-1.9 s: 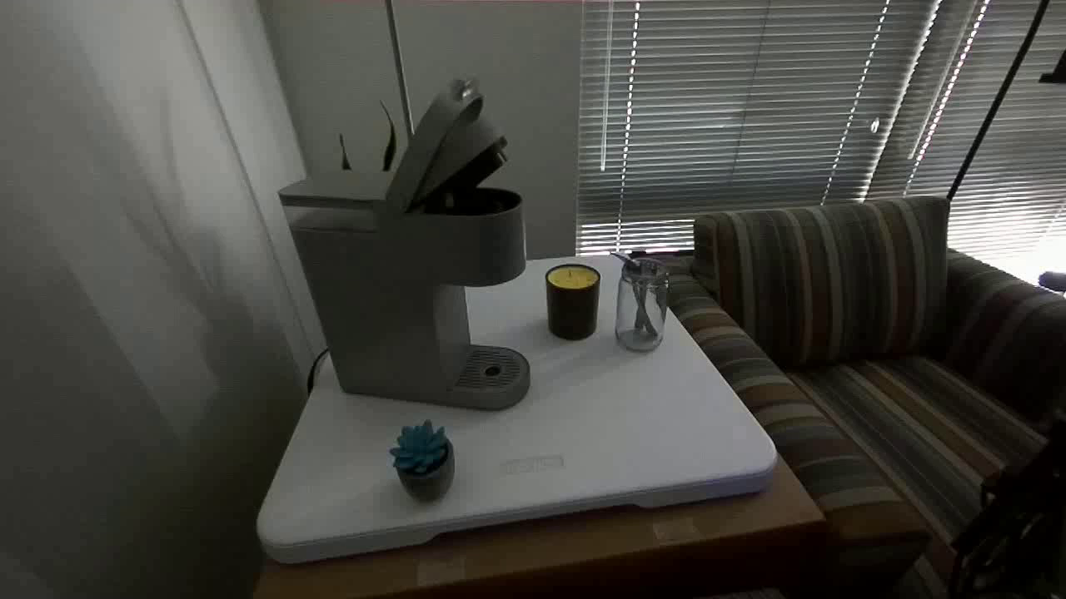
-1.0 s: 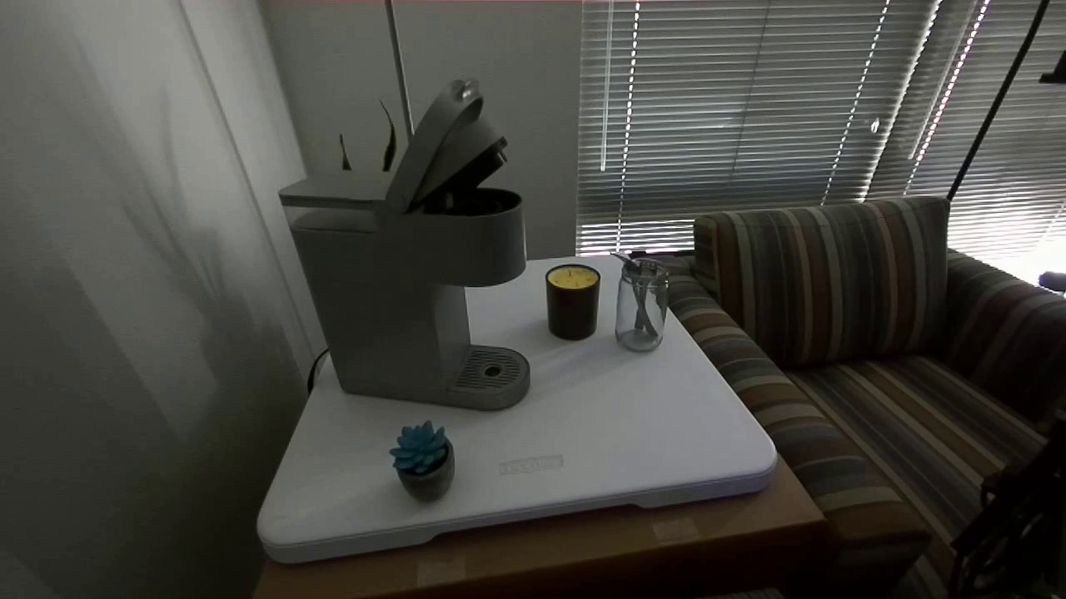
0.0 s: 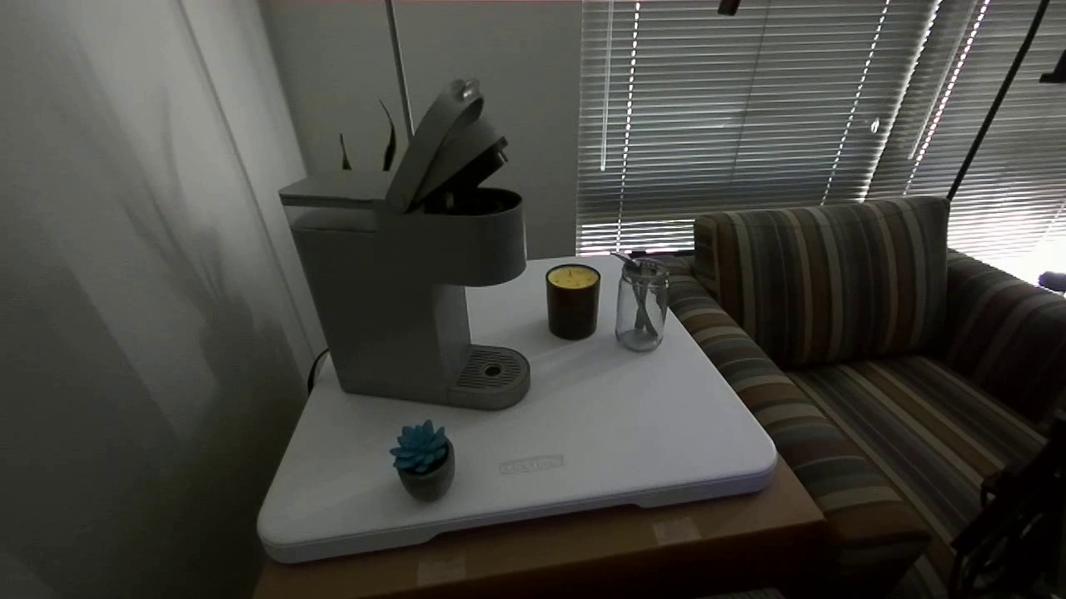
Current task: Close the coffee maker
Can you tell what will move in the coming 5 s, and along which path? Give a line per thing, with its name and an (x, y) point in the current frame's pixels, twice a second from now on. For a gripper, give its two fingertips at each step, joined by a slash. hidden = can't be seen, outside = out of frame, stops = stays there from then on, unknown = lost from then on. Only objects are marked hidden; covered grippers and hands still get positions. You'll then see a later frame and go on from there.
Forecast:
gripper: (723, 12)/outside (671, 3)/outside outside outside (402, 21)/outside (366, 29)/(354, 24) (361, 29)/(360, 29) (380, 42)/(379, 42) (402, 41)/(401, 41) (421, 57)/(420, 56) (459, 88)/(458, 87)

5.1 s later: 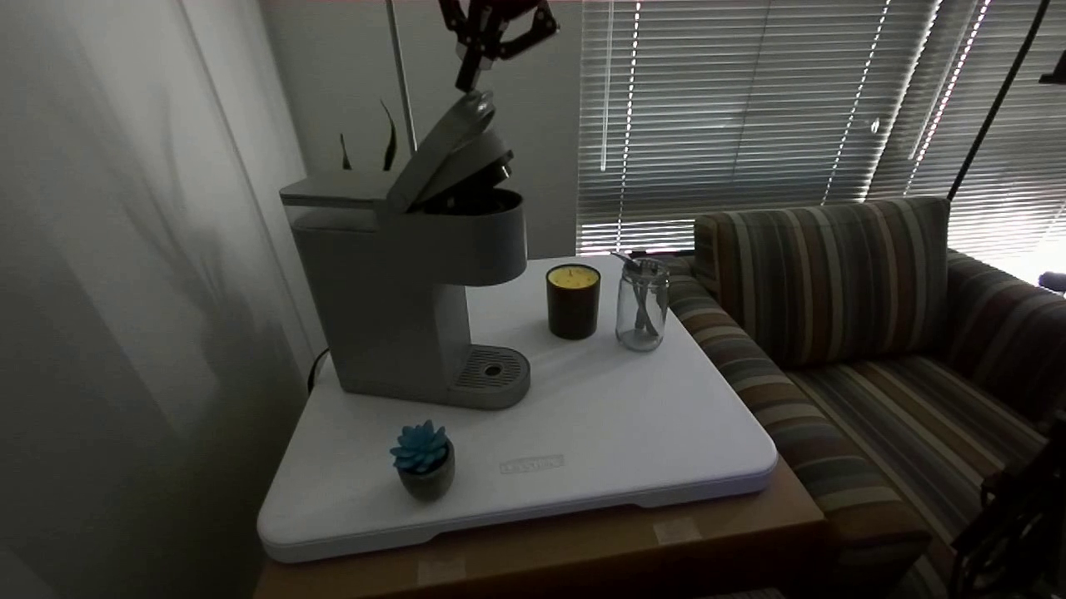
gray coffee maker lid: (453, 156) (459, 169) (463, 179) stops
gripper: (465, 91)/(463, 90) (490, 109)/(489, 109) (507, 139)/(506, 138) (509, 142)/(508, 141) (525, 160)/(524, 159) (574, 238)/(573, 238) (630, 197)/(629, 196) (601, 93)/(600, 93) (516, 72)/(515, 71) (477, 106)/(477, 106) (490, 127)/(490, 126)

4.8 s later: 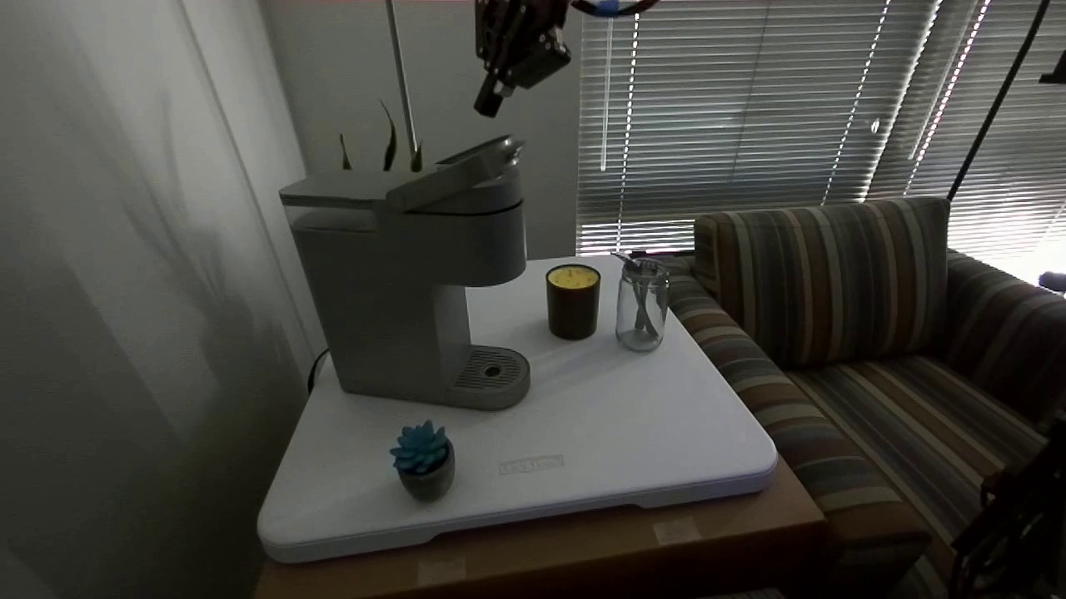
gray coffee maker lid: (463, 178) (463, 181) (464, 183) (465, 184) (469, 185) (475, 186) (481, 186) stops
gripper: (485, 115)/(484, 115) (491, 145)/(490, 145) (487, 158)/(487, 158) (481, 157)/(481, 156) (487, 153)/(487, 152) (503, 149)/(503, 149) (517, 169)/(518, 168) (523, 167)/(523, 166) (569, 186)/(569, 185) (576, 264)/(576, 263) (610, 214)/(609, 213)

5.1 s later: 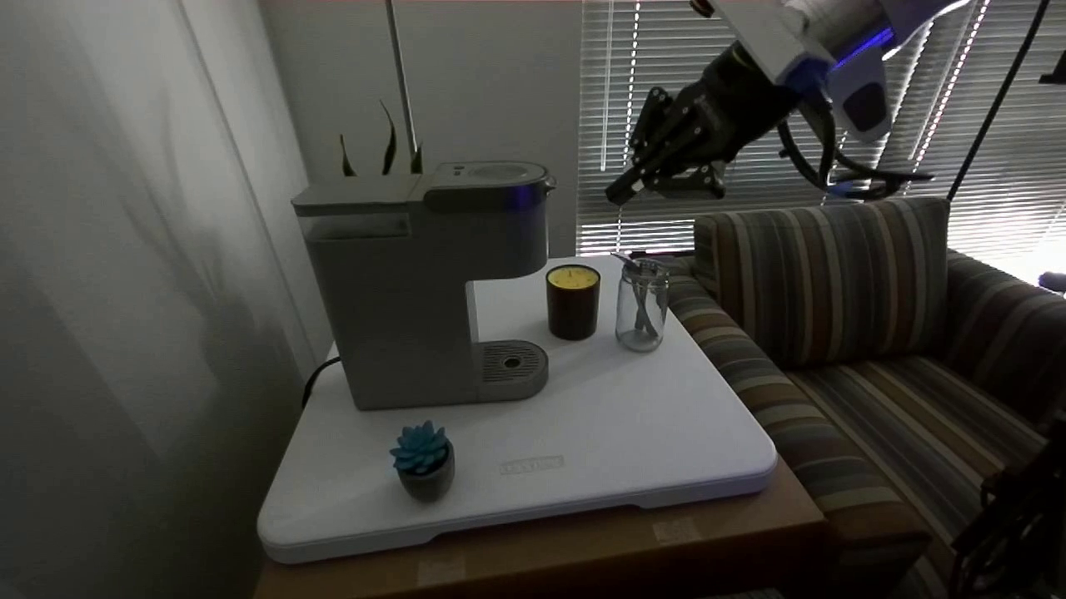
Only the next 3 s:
gripper: (611, 200)/(611, 199) (649, 219)/(649, 218) (726, 250)/(726, 249) (748, 177)/(747, 177) outside outside outside

